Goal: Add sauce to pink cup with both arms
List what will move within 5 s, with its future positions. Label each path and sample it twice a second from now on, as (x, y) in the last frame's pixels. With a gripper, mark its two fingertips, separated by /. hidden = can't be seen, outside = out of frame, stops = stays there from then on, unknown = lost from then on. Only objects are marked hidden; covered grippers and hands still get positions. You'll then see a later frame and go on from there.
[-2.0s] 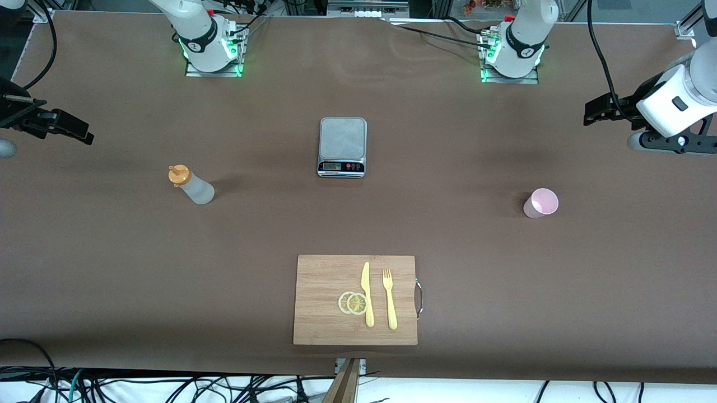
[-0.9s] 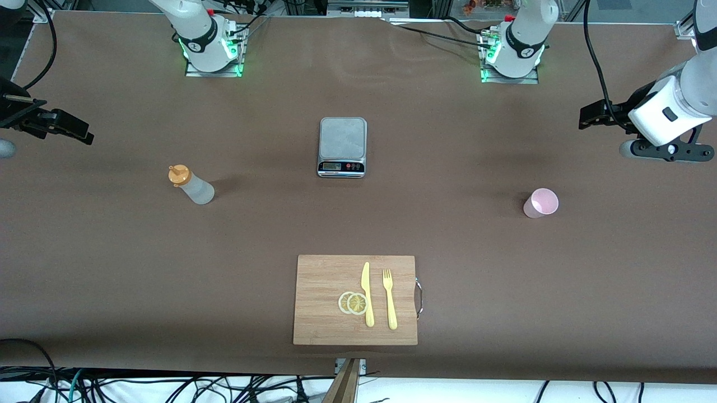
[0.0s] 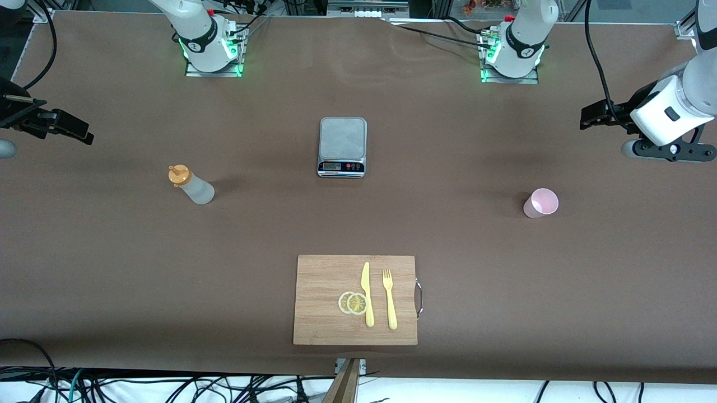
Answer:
pink cup: (541, 204) (541, 204) (541, 204) (541, 204) (541, 204) (541, 204) (541, 204) (541, 204) (537, 203) (508, 198) (479, 194)
robot's left gripper: (583, 124)/(627, 128) (589, 129)/(632, 132) (589, 160)/(629, 161) (590, 196)/(629, 195) (570, 215)/(604, 215) (559, 216)/(591, 217) (549, 203)/(580, 204) (548, 204)/(576, 204) (548, 205)/(564, 206) (555, 207)/(556, 207) (518, 205)/(519, 205)

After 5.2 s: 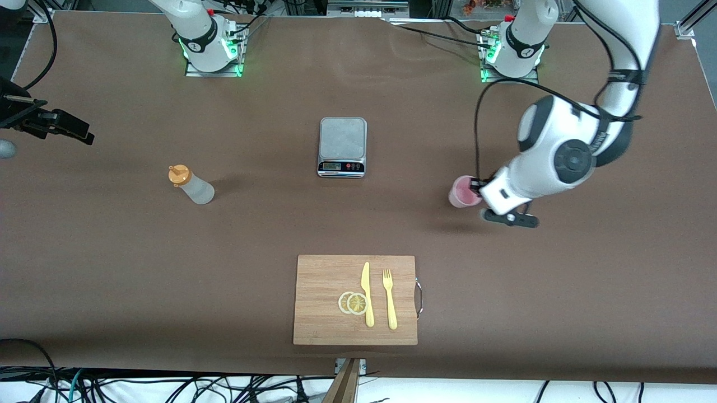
pink cup: (465, 191) (392, 158) (355, 139) hidden (341, 133) stops
sauce bottle with orange cap: (193, 186) (193, 186) (193, 186) (193, 186) (193, 186) (193, 186) (193, 186) (193, 186) (192, 187) (208, 182) (245, 167)
robot's left gripper: (478, 193)/(479, 193) (401, 157)/(402, 157) (363, 139)/(364, 139) (353, 134)/(354, 134) (348, 129)/(352, 130) (341, 124)/(369, 124) (443, 142)/(483, 141) (577, 154)/(619, 155) (597, 149)/(638, 152) (600, 143)/(643, 148) (599, 143)/(643, 147)
robot's right gripper: (47, 135)/(89, 141) (47, 136)/(90, 141) (52, 140)/(94, 145) (77, 167)/(110, 152) (107, 187)/(116, 156) (159, 200)/(158, 169) (180, 198)/(178, 169) (205, 198)/(200, 170) (209, 193)/(205, 176) (218, 189)/(213, 177) (249, 169)/(246, 158)

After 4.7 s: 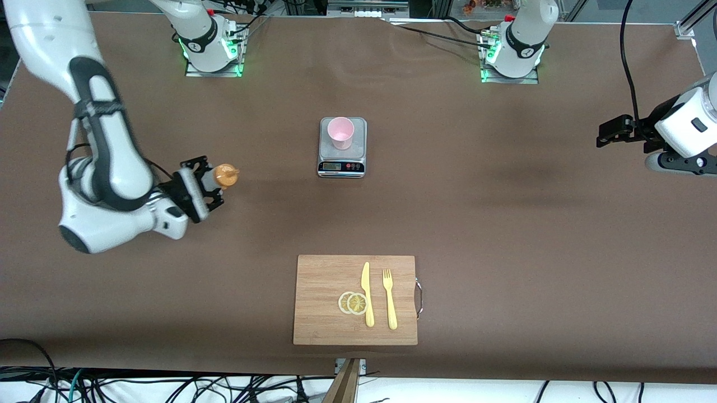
sauce bottle with orange cap: (216, 179) (269, 156) (283, 142) (290, 134) (293, 127) (293, 124) (288, 129) (291, 152) (258, 181) (226, 188) (211, 185)
robot's right gripper: (226, 180)/(222, 170) (262, 163)/(260, 152) (281, 150)/(281, 139) (287, 140)/(287, 129) (289, 132)/(290, 122) (288, 131)/(289, 121) (286, 134)/(286, 123) (287, 157)/(287, 146) (261, 186)/(259, 175) (240, 193)/(236, 182) (226, 183)/(223, 174)

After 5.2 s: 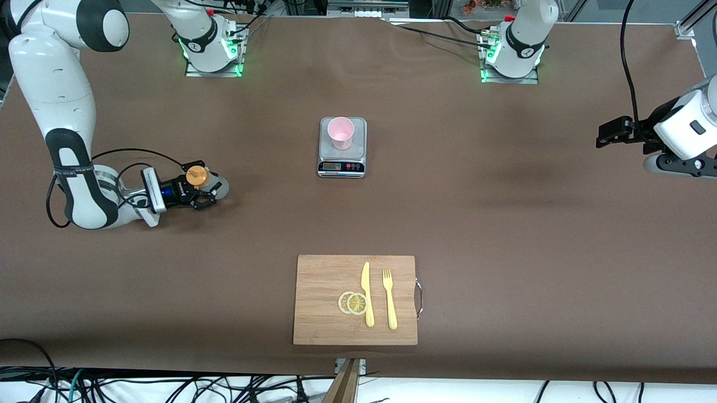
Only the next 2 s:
robot's right gripper: (225, 182)/(222, 172) (214, 190)/(205, 166) (174, 191)/(164, 161) (139, 190)/(152, 157) (121, 183)/(157, 169)

